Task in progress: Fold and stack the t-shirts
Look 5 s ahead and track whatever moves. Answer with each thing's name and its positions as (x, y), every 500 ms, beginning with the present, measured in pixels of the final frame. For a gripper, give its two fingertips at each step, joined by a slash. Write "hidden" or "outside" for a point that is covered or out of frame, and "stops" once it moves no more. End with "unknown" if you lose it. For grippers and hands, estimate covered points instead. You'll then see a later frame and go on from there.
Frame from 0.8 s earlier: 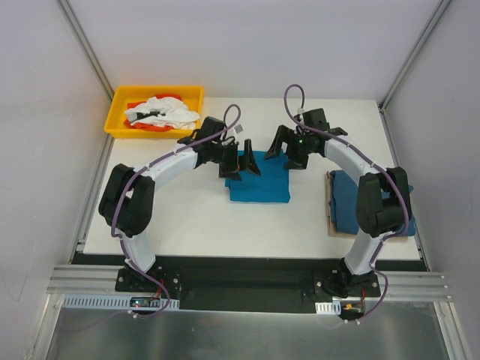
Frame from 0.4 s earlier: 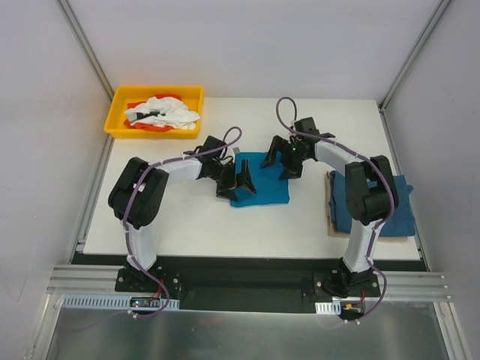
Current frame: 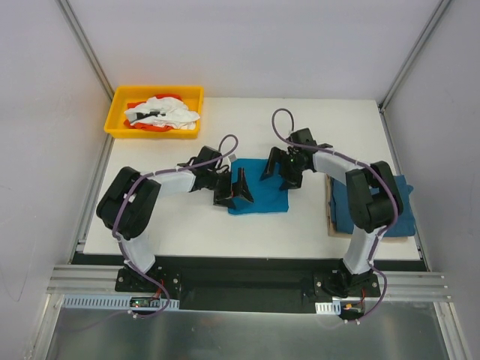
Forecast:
folded teal t-shirt: (259, 186) (253, 202) (253, 202) (253, 202) (253, 202) (252, 203) (261, 206) (294, 207) (334, 198) (349, 194) (357, 195)
robot's left gripper: (235, 207)/(253, 202) (227, 211)/(246, 208) (207, 199)/(230, 194) (197, 200)/(220, 193) (195, 201)/(218, 193) (193, 203)/(216, 195) (190, 205)/(212, 196) (188, 202)/(210, 193) stops
robot's right gripper: (261, 179)/(280, 187) (274, 185)/(299, 187) (287, 189)/(313, 191) (268, 194)/(292, 197) (267, 198)/(285, 199) (266, 198)/(267, 198) (281, 200)/(282, 200) (311, 191)/(311, 191) (341, 182)/(341, 181) (357, 178)/(357, 178) (366, 179)/(366, 178)

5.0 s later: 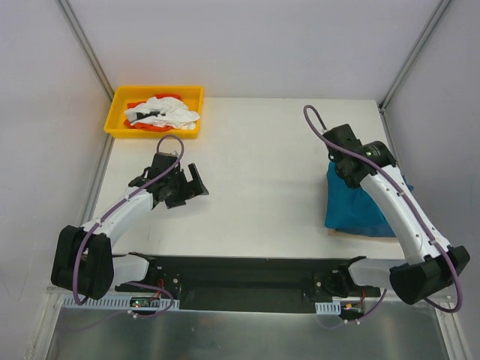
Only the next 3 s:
folded teal t-shirt: (358, 195) (358, 197) (363, 194) (365, 197) stops
robot's right gripper: (367, 180)/(368, 180) (373, 180)/(373, 180) (387, 178)/(388, 178) (389, 182)/(393, 181) (379, 190)/(408, 187) (353, 171)/(383, 173) (299, 187)/(323, 183)

